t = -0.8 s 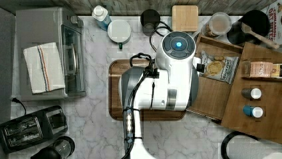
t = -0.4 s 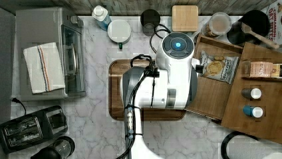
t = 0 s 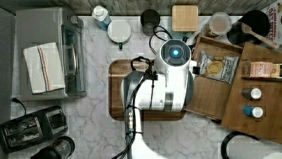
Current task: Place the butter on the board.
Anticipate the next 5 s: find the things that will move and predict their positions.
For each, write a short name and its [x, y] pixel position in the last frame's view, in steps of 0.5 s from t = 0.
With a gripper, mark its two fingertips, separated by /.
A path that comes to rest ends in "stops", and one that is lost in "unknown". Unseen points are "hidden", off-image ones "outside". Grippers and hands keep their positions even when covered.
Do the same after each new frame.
gripper: [164, 79]/[161, 76] [153, 90]/[151, 87] [136, 91]/[134, 89] [130, 97]/[127, 94] [128, 94]/[125, 92] [125, 98]/[123, 96] [127, 103]/[124, 100] [128, 111]/[123, 105] [133, 117]/[121, 105] [133, 114]/[121, 103] [133, 113]/[120, 101]

